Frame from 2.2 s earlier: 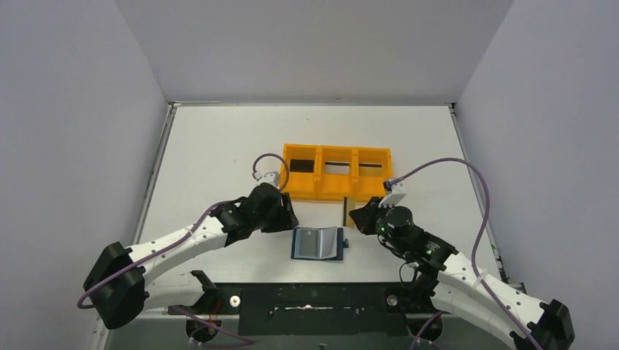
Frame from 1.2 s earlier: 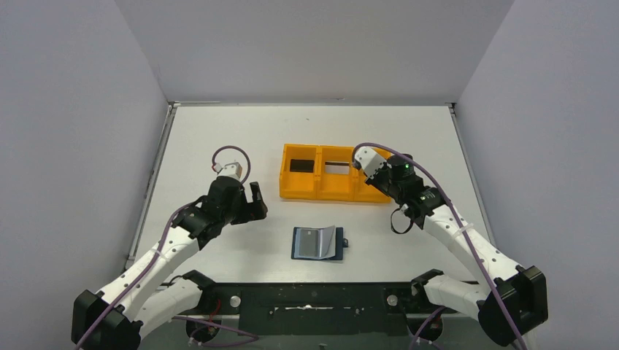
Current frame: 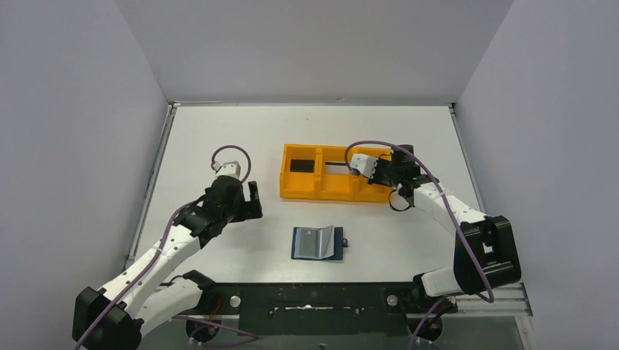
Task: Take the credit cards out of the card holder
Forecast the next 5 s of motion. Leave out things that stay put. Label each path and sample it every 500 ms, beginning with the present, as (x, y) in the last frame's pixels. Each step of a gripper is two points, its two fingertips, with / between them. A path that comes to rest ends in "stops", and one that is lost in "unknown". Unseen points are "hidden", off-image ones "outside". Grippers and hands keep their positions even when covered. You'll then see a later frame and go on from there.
robot's right gripper: (375, 169)/(375, 169) (370, 167)/(370, 167) (367, 166)/(368, 164) (368, 175)/(370, 163) (368, 147)/(384, 137) (312, 201)/(325, 202) (289, 234)/(303, 234) (294, 240)/(308, 239) (302, 244)/(309, 244) (303, 243)/(304, 243) (302, 239)/(302, 239)

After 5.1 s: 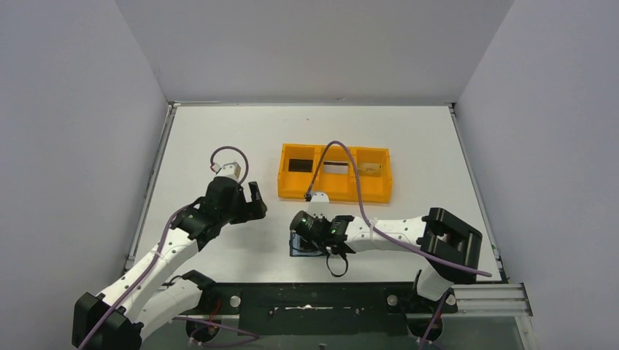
robot's left gripper: (241, 211)/(266, 207) (278, 227)/(294, 222) (295, 230)/(303, 227) (303, 226)/(308, 224) (308, 228)/(310, 228) (315, 229)/(319, 228) (330, 234)/(335, 234) (324, 228)/(329, 227) (299, 222)/(305, 220) (310, 224)/(317, 223) (319, 238)/(326, 238)
robot's right gripper: (302, 238)/(302, 238) (307, 236)/(308, 236) (308, 235)/(309, 235) (309, 235)/(309, 235) (307, 235)/(312, 236) (323, 233)/(330, 235) (339, 232)/(342, 234) (339, 228)/(342, 230) (327, 234)/(329, 234) (338, 239)/(340, 240) (342, 242)/(343, 243)

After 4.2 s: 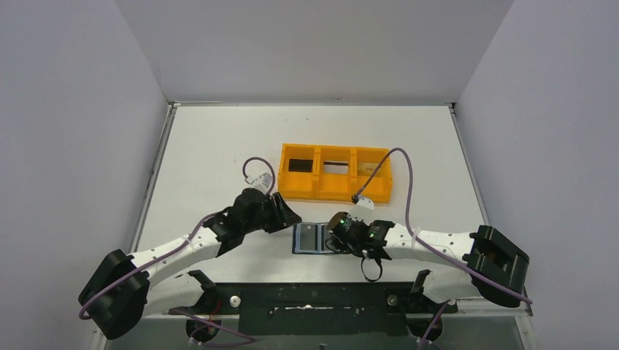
black credit card: (330, 237) (330, 237) (329, 237) (328, 237) (327, 236) (325, 235) (323, 234) (322, 234) (320, 234) stops
robot's left gripper: (295, 221)/(301, 219) (318, 230)/(325, 230) (320, 237)/(328, 237) (321, 237)/(327, 236) (320, 236)/(327, 236) (320, 236)/(326, 236) (315, 235)/(323, 234) (314, 234)/(315, 234) (313, 234)/(313, 234) (309, 235)/(309, 235) (307, 236)/(307, 236)

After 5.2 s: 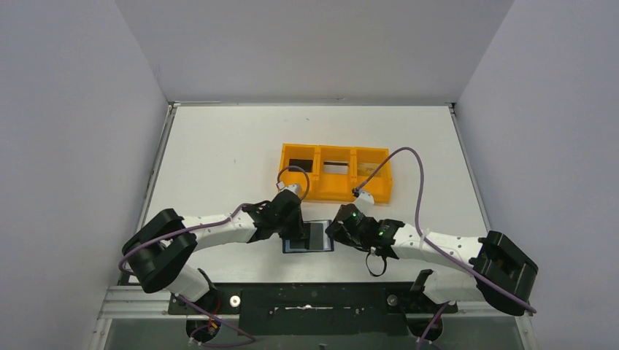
black credit card: (316, 236) (314, 237) (312, 237) (310, 237) (309, 238) (307, 238) (305, 238) (305, 237) (295, 234) (286, 231) (285, 228)
robot's left gripper: (307, 236)/(307, 236) (306, 236)/(306, 236) (304, 235)/(304, 235) (302, 236)/(302, 236) (302, 237)/(302, 237) (298, 235)/(298, 235) (300, 238)/(304, 237) (301, 236)/(301, 236) (288, 231)/(288, 231) (283, 229)/(283, 229) (282, 228)/(282, 228)
robot's right gripper: (327, 231)/(329, 232) (322, 236)/(323, 236) (320, 235)/(321, 235) (319, 233)/(319, 233) (316, 237)/(316, 237) (315, 236)/(316, 237) (314, 236)/(314, 236) (313, 236)/(313, 236) (318, 234)/(319, 234) (303, 227)/(306, 228) (305, 236)/(309, 236)

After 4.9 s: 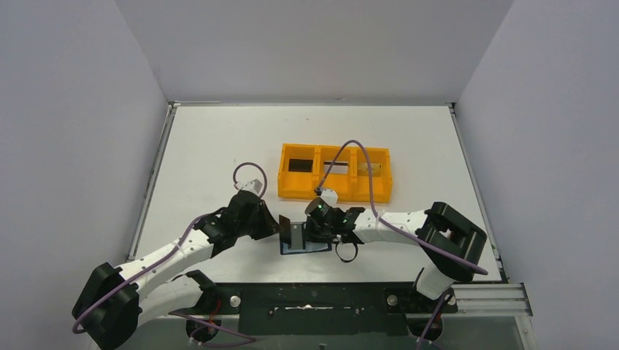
black credit card: (284, 229) (287, 221) (296, 217) (298, 216) (298, 215) (298, 215) (302, 213) (310, 206) hidden hidden hidden
robot's left gripper: (282, 228)/(282, 228) (284, 221)/(284, 221) (292, 216)/(292, 216) (293, 216)/(293, 216) (292, 215)/(292, 215) (291, 214)/(291, 214) (276, 216)/(287, 212) (235, 205)/(257, 196) (204, 199)/(228, 188) stops
robot's right gripper: (304, 237)/(307, 237) (301, 221)/(314, 223) (296, 210)/(306, 212) (299, 211)/(301, 212) (300, 212)/(301, 212) (300, 212)/(300, 212) (303, 214)/(303, 214) (315, 198)/(315, 198) (311, 174)/(311, 174) (297, 169)/(297, 169) (297, 166)/(297, 166)

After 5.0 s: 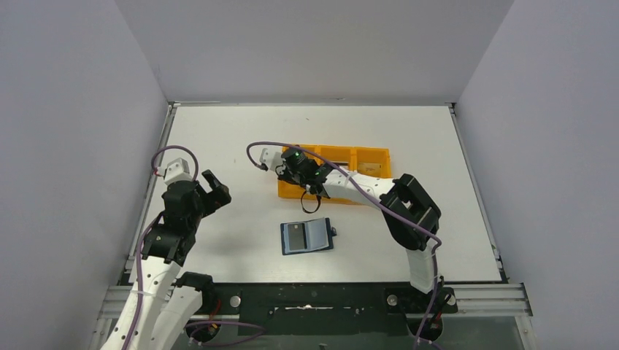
robot's left gripper: (201, 199)/(226, 187) (201, 199)/(225, 187) (201, 199)/(226, 188) (201, 200)/(226, 188) (201, 200)/(226, 188) (201, 200)/(225, 188) (200, 200)/(225, 188) (200, 200)/(225, 188) (202, 200)/(227, 189) (210, 203)/(235, 193) (226, 202)/(246, 196)
robot's right gripper: (297, 166)/(297, 166) (299, 173)/(299, 173) (303, 178)/(303, 178) (301, 171)/(301, 171) (302, 166)/(302, 166) (302, 163)/(302, 162) (303, 169)/(303, 161) (299, 163)/(303, 152) (301, 152)/(319, 142) (307, 217)/(324, 218) (297, 229)/(311, 230)

